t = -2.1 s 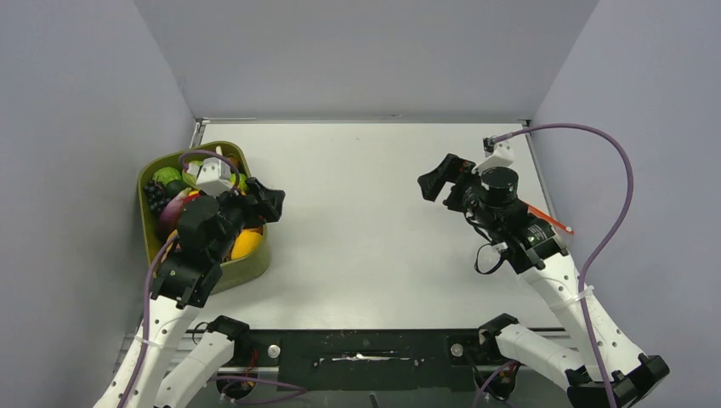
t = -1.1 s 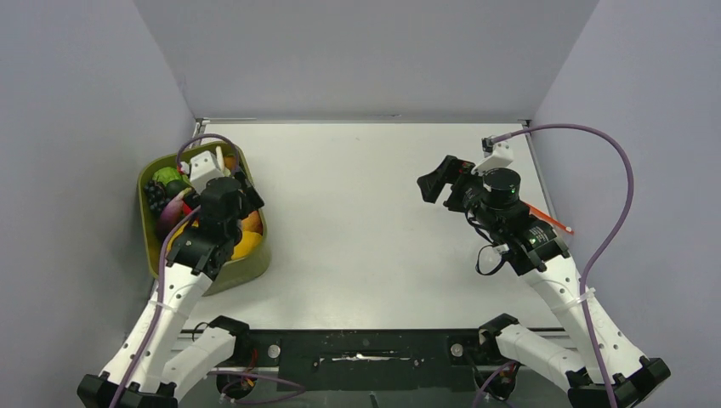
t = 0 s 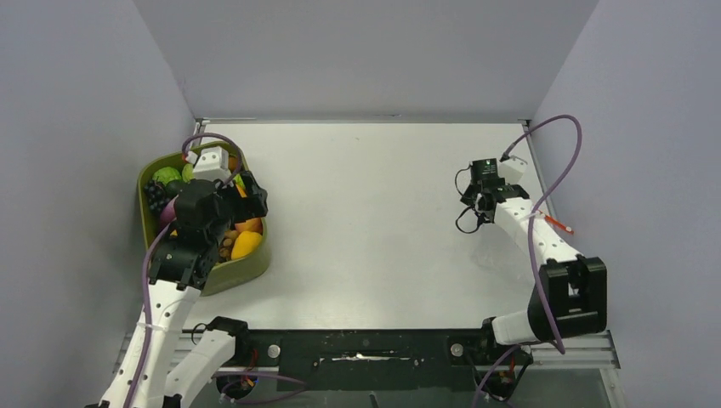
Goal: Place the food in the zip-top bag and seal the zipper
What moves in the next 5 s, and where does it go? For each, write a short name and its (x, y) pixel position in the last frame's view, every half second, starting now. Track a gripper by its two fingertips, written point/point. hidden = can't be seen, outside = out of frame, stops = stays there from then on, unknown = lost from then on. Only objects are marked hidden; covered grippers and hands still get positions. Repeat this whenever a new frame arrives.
clear zip-top bag with orange zipper: (519, 241) (517, 240) (510, 239) (505, 236) (495, 229) (451, 228) (394, 244) (381, 264) (376, 271) (375, 256) (380, 242)
robot's left gripper: (232, 195)/(264, 191) (268, 202)/(295, 208) (292, 209)/(312, 218) (295, 213)/(313, 223) (298, 213)/(315, 226) (305, 209)/(320, 229) (316, 209)/(327, 241) (331, 212)/(336, 243) (336, 232)/(337, 235) (333, 236)/(333, 238) (337, 230)/(337, 232)
robot's right gripper: (475, 202)/(498, 215) (479, 217)/(491, 223) (484, 216)/(490, 218) (481, 221)/(488, 223) (472, 209)/(474, 210) (437, 196)/(440, 196) (399, 232)/(400, 230) (388, 257)/(388, 255) (384, 258)/(384, 255) (392, 230)/(393, 228) (401, 212)/(406, 207)

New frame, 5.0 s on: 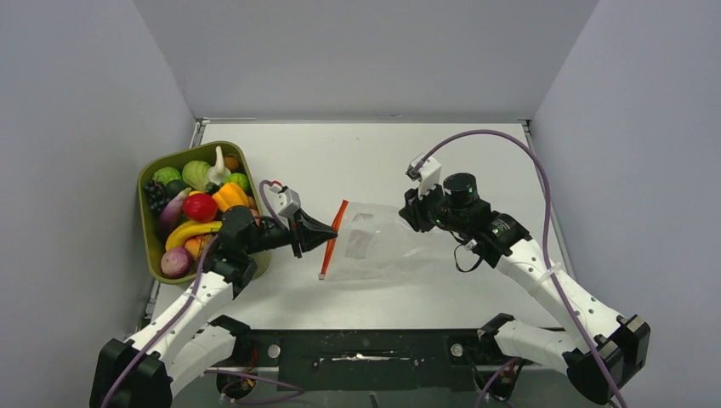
clear zip-top bag with orange zipper: (380, 242) (366, 227) (347, 209) (332, 202) (332, 202) (332, 202) (333, 203) (341, 204) (347, 204) (350, 203) (353, 202)
robot's left gripper: (337, 230)/(337, 232) (334, 218)/(335, 220) (325, 206)/(326, 207) (316, 193)/(317, 193) (314, 197)/(315, 197) (315, 199)/(316, 198) (314, 201)/(317, 199) (313, 210)/(323, 206) (318, 209)/(330, 206) (322, 212)/(332, 209) (322, 213)/(324, 213)
robot's right gripper: (400, 212)/(406, 207) (417, 205)/(438, 198) (412, 198)/(433, 195) (354, 223)/(374, 215) (328, 215)/(344, 207) (319, 219)/(336, 209) (334, 212)/(337, 210) (343, 207)/(345, 206) (344, 203)/(346, 202) (347, 202)/(349, 201) (368, 195)/(371, 195)

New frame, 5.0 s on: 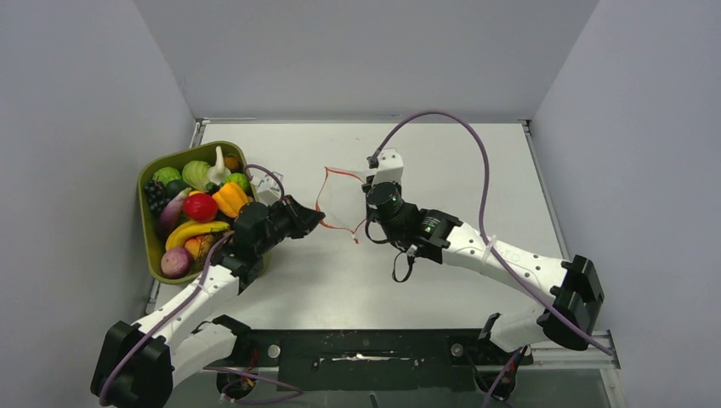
clear zip-top bag with orange zipper: (353, 202) (362, 198) (367, 204) (378, 212) (386, 218) (388, 218) (390, 220) stops
robot's left gripper: (322, 213)/(324, 213) (324, 207)/(326, 207) (319, 209)/(330, 207) (294, 194)/(317, 191) (240, 189)/(274, 179) (187, 203)/(224, 182) (177, 223)/(208, 198) (185, 224)/(214, 200) (190, 220)/(216, 200) (192, 219)/(214, 203) (193, 214)/(217, 200)
robot's right gripper: (370, 194)/(373, 194) (387, 192)/(390, 191) (382, 197)/(384, 197) (387, 204)/(390, 203) (387, 210)/(390, 209) (388, 209)/(390, 209) (390, 212)/(393, 211) stops

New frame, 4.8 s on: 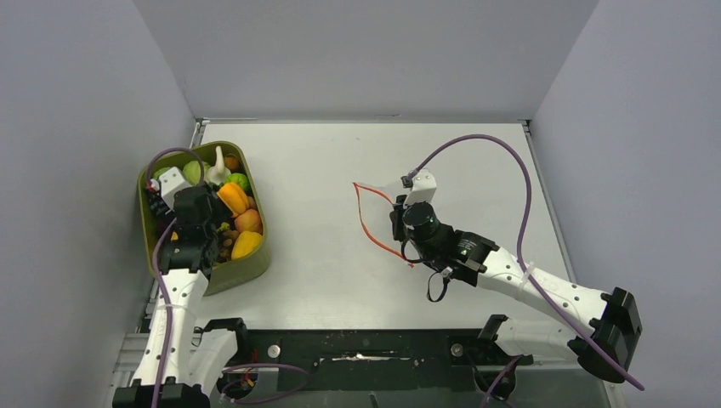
clear zip-top bag with orange zipper: (394, 223) (392, 222) (384, 217) (375, 212) (368, 212) (362, 215) (362, 220) (364, 223) (367, 223) (372, 222) (381, 219)
red pomegranate: hidden (222, 194) (266, 202) (308, 212) (328, 213) (337, 215) (346, 218) (358, 223) (381, 231) (399, 236) (408, 234)
robot's left gripper: (192, 220)/(215, 204) (205, 204)/(232, 194) (256, 203)/(278, 202) (302, 216)/(315, 217) (336, 221)/(347, 224) (329, 221)/(344, 220) (326, 222)/(344, 220) (325, 223)/(344, 221) (319, 224)/(337, 222) (332, 220)/(334, 220) (357, 209)/(358, 209)
robot's right gripper: (392, 214)/(395, 214) (390, 214)/(393, 214) (383, 215)/(386, 214) (373, 206)/(376, 206) (363, 205)/(366, 205) (355, 207)/(357, 206) (352, 211)/(355, 210) (353, 212)/(355, 211) (356, 212)/(359, 212) (372, 207)/(374, 207) (402, 187)/(405, 187)

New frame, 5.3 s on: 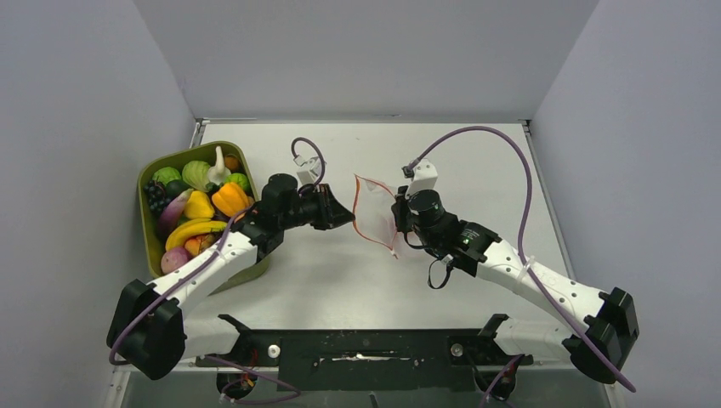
red pomegranate: (415, 232) (416, 233) (417, 234) (412, 234) (400, 235) (394, 238) (388, 241) stops
purple eggplant: (175, 211) (175, 211) (175, 211) (175, 211) (175, 211) hidden hidden hidden hidden (231, 175) (258, 185)
robot's left gripper: (352, 216)/(355, 216) (311, 200)/(337, 203) (242, 200)/(280, 192) (200, 193)/(240, 185) (177, 177)/(216, 177) (161, 193)/(194, 192) (180, 189)/(192, 190) (179, 186)/(188, 186) (173, 170)/(182, 169) (199, 150)/(208, 149) (240, 158)/(247, 158)

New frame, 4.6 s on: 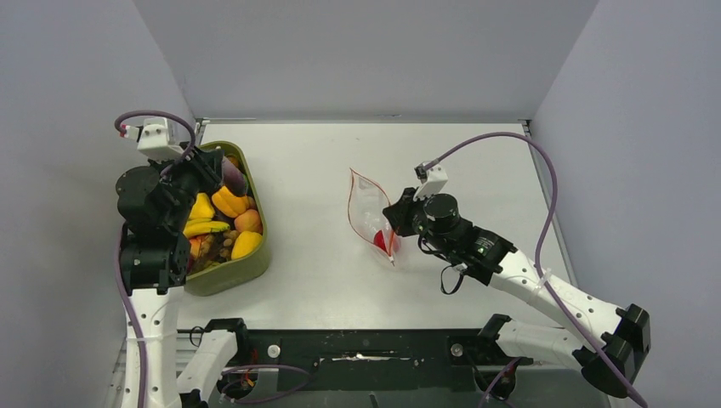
clear zip-top bag with orange zipper: (376, 219) (377, 218) (377, 217) (376, 217) (365, 216) (355, 212) (357, 216) (358, 217) (358, 217) (368, 212) (376, 207)
red pomegranate: (385, 242) (388, 243) (388, 243) (387, 242) (377, 239) (362, 231) (366, 233) (366, 232) (365, 231) (378, 224) (389, 218)
purple eggplant: (231, 175) (266, 188) (307, 187) (335, 193) (349, 210) (359, 223) (361, 226) (362, 231) (363, 236) (373, 233) (382, 229)
robot's left gripper: (212, 150)/(220, 149) (247, 162)/(253, 162) (283, 159)/(287, 160) (318, 163)/(320, 164) (334, 183)/(337, 184) (349, 195)/(352, 197) (350, 199)/(354, 200) (337, 192)/(350, 196) (318, 194)/(335, 200) (332, 199)/(334, 199) (352, 190)/(354, 191)
robot's right gripper: (384, 211)/(387, 210) (381, 205)/(384, 205) (376, 200)/(379, 200) (372, 202)/(374, 202) (361, 200)/(363, 200) (355, 200)/(358, 199) (357, 203)/(359, 202) (357, 205)/(359, 204) (359, 205)/(362, 205) (365, 206)/(368, 206) (381, 194)/(384, 193)

